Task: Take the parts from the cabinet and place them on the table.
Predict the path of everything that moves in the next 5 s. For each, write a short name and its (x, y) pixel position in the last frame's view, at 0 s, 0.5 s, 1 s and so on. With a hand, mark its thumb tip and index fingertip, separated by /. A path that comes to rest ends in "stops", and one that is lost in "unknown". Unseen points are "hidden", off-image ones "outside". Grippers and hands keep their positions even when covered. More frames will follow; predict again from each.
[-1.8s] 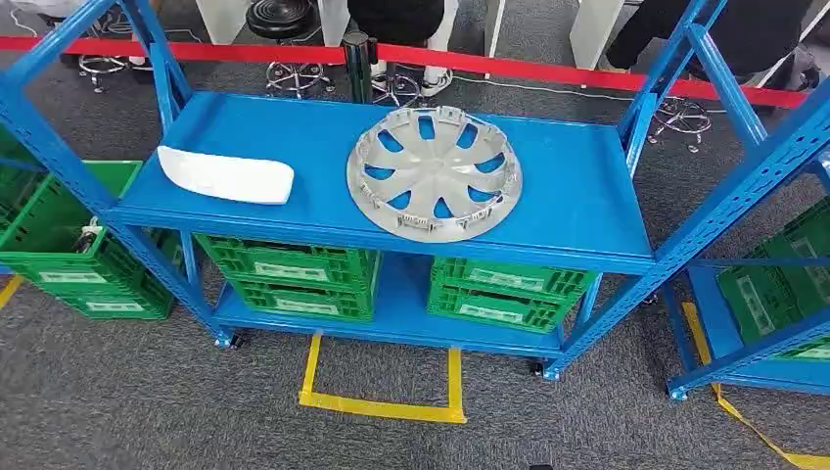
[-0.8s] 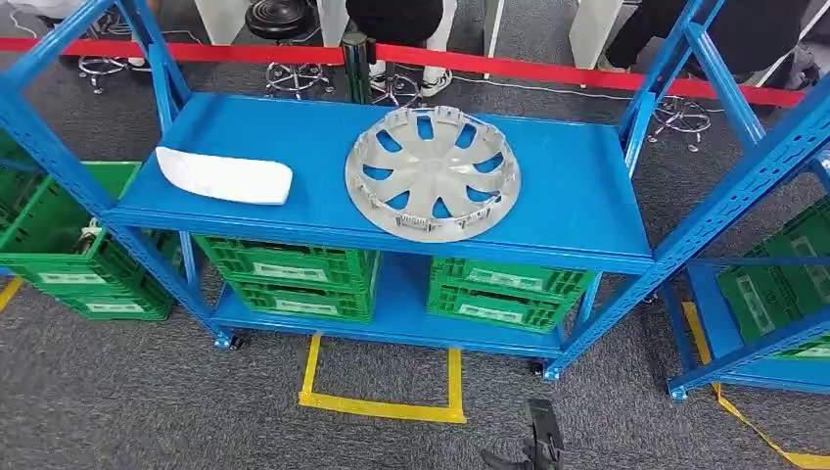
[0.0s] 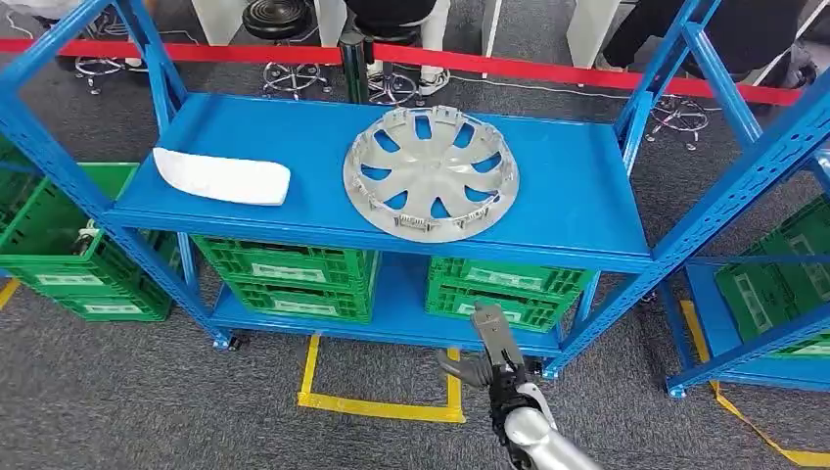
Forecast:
silver wheel cover: (434, 174) (434, 174) (434, 174) (434, 174) (443, 180) (451, 187) (459, 193) (466, 204) (480, 217) (470, 228) (484, 239)
right robot hand: (438, 354)/(477, 306) (427, 300)/(480, 223) (455, 256)/(554, 136) (538, 266)/(774, 122) (553, 271)/(786, 128) (568, 277)/(798, 134) (582, 282)/(809, 140) (576, 280)/(796, 139) stops

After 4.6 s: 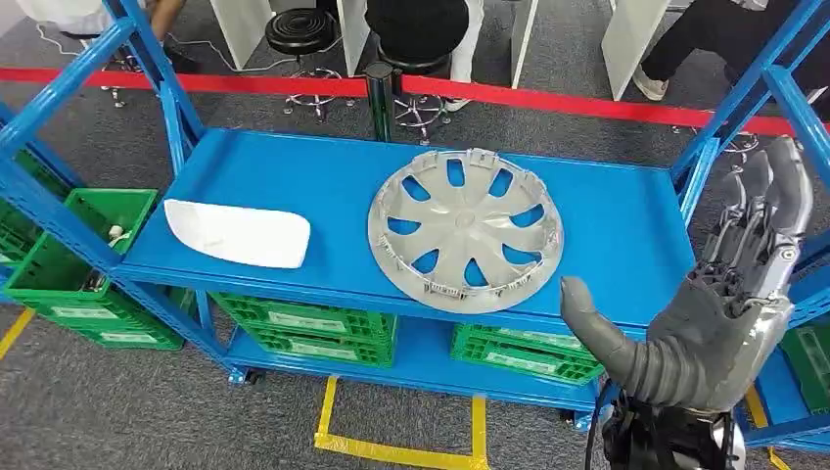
silver wheel cover: (466, 230) (489, 241) (475, 247) (477, 251) stops
right robot hand: (571, 279)/(783, 139) (576, 280)/(794, 143) (501, 252)/(545, 140) (478, 264)/(505, 180) (455, 275)/(466, 220) (447, 280)/(455, 231) (462, 252)/(495, 170) (474, 234)/(541, 137) (453, 263)/(476, 169) (417, 292)/(422, 209) (403, 295)/(399, 223)

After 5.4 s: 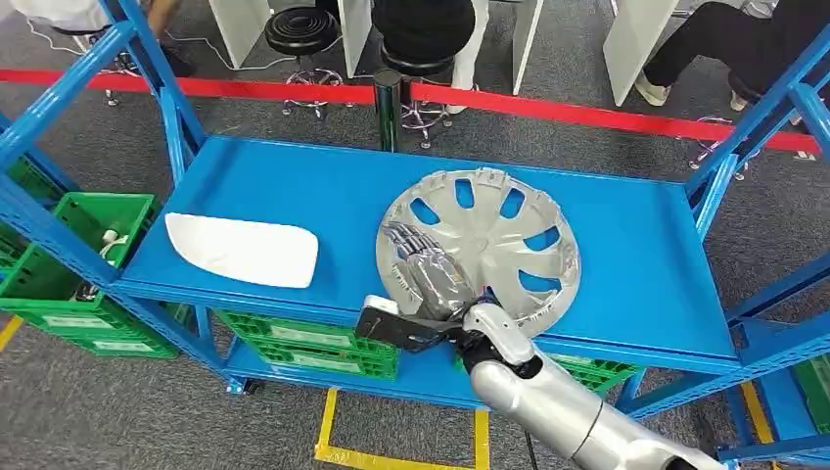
silver wheel cover: (480, 256) (481, 254) (482, 253) (484, 252) (489, 241) (502, 218) (521, 217) (545, 216) (591, 81) (700, 52) (720, 81)
right robot hand: (396, 292)/(385, 229) (407, 289)/(400, 229) (418, 285)/(415, 230) (429, 282)/(429, 231) (451, 274)/(447, 229) (479, 264)/(473, 249) (498, 265)/(494, 247) (527, 264)/(521, 239) (589, 119)/(628, 104) (726, 119)/(781, 109) (768, 188)/(811, 171)

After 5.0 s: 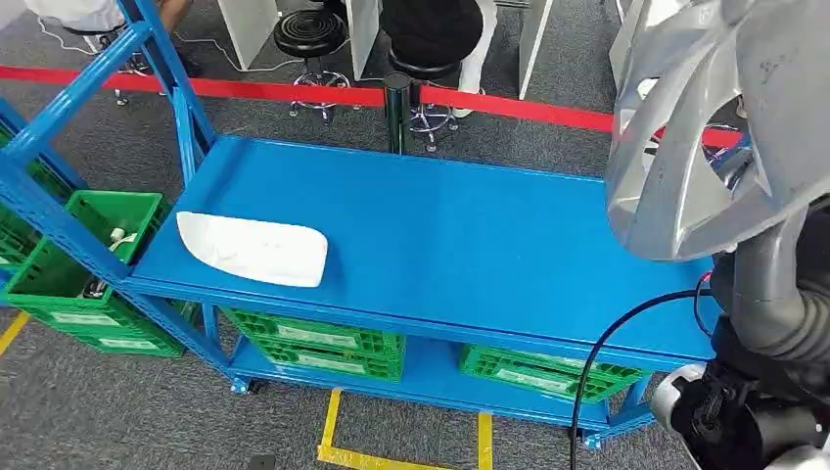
silver wheel cover: (720, 81) (712, 103) (704, 123) (697, 133) (704, 133) (728, 136) (733, 138) (731, 140) (731, 144) (727, 147) (716, 144)
right robot hand: (768, 188)/(811, 171) (738, 218)/(785, 204) (712, 244)/(762, 230) (693, 251)/(743, 237) (703, 244)/(752, 232) (724, 237)/(770, 226) (730, 235)/(777, 225) (729, 231)/(775, 220) (725, 227)/(771, 216) (725, 234)/(771, 221) (712, 234)/(757, 221)

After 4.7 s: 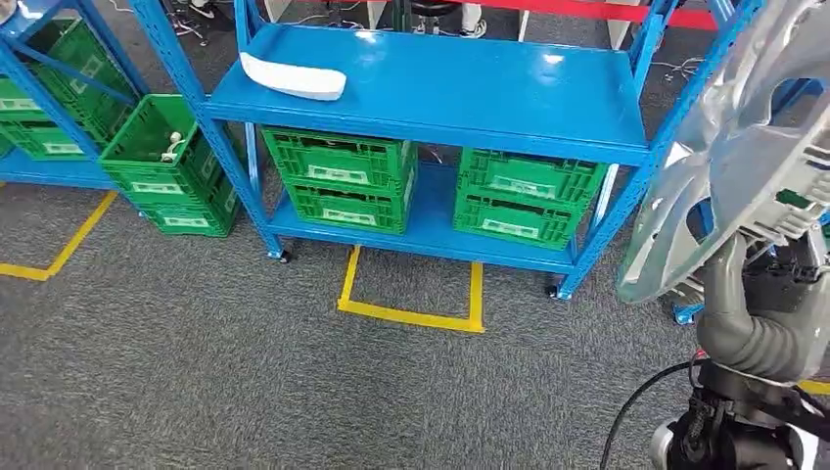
silver wheel cover: (729, 147) (707, 143) (669, 149) (635, 152) (625, 164) (595, 157) (586, 160) (573, 169) (578, 161) (569, 163) (565, 164)
right robot hand: (725, 234)/(770, 221) (704, 234)/(748, 221) (653, 234)/(693, 223) (629, 239)/(665, 229) (619, 249)/(654, 239) (591, 248)/(628, 236) (575, 251)/(611, 240) (571, 256)/(607, 243) (568, 254)/(604, 241) (566, 254)/(601, 241) (558, 254)/(594, 241)

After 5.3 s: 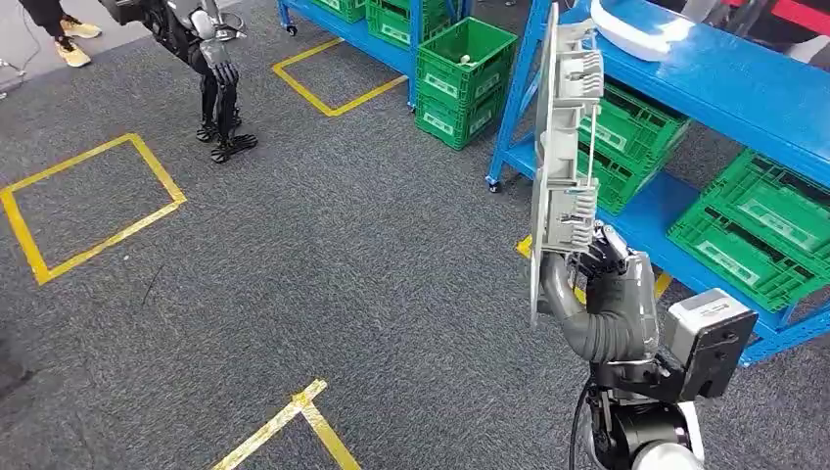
silver wheel cover: (564, 164) (558, 174) (546, 143) (548, 143) (550, 143) (552, 142) (556, 142) (559, 141) stops
right robot hand: (552, 254)/(589, 241) (555, 265)/(590, 249) (533, 256)/(572, 238) (544, 257)/(582, 239) (554, 259)/(593, 241) (560, 259)/(599, 241) (560, 258)/(600, 241) (560, 257)/(600, 240) (556, 258)/(596, 241) (549, 259)/(589, 242) (542, 259)/(582, 243)

